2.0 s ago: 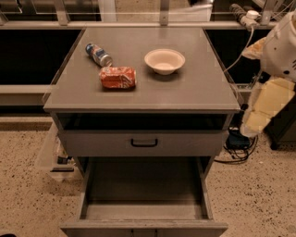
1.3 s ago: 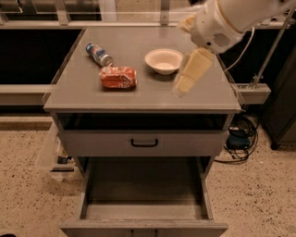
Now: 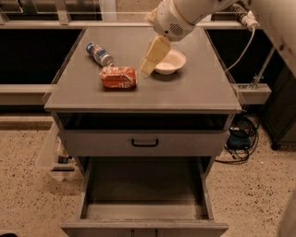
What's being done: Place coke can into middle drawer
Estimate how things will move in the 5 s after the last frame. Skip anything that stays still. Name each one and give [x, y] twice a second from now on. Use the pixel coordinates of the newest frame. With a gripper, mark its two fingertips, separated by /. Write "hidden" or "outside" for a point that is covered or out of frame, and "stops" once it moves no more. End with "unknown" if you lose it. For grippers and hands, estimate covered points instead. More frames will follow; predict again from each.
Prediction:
red coke can: [118, 77] [118, 77] [118, 77] [118, 77] [118, 77] [118, 76] [118, 76] [121, 74] [124, 75] [128, 78] [154, 111]
robot gripper: [144, 75]/[146, 19] [133, 78]/[138, 30] [122, 81]/[130, 41] [115, 84]/[122, 53] [114, 80]/[117, 62] [114, 76]/[115, 66] [113, 76]/[115, 67] [116, 73]/[117, 64] [119, 74]/[122, 64] [122, 76]/[128, 66] [147, 108]/[156, 98]

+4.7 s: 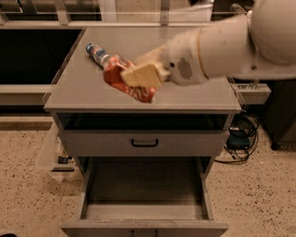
red coke can: [129, 79] [166, 127] [177, 148] [178, 158] [180, 180] [174, 192] [170, 200] [170, 193] [168, 189] [167, 189] [172, 193]
robot gripper: [123, 77]/[129, 66] [159, 124]/[169, 114] [170, 145]/[181, 135] [171, 154]/[181, 144] [175, 176]/[184, 169] [171, 189]/[178, 184] [167, 196]/[174, 192] [167, 189]/[173, 186] [165, 185]/[171, 182] [165, 184]/[170, 182] [169, 188]/[174, 185]

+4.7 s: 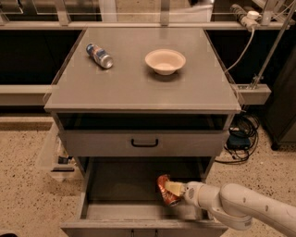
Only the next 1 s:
red coke can: [168, 190] [174, 193] [179, 195]
robot gripper: [166, 186]/[171, 183] [166, 187]/[177, 184] [159, 186]/[183, 182]

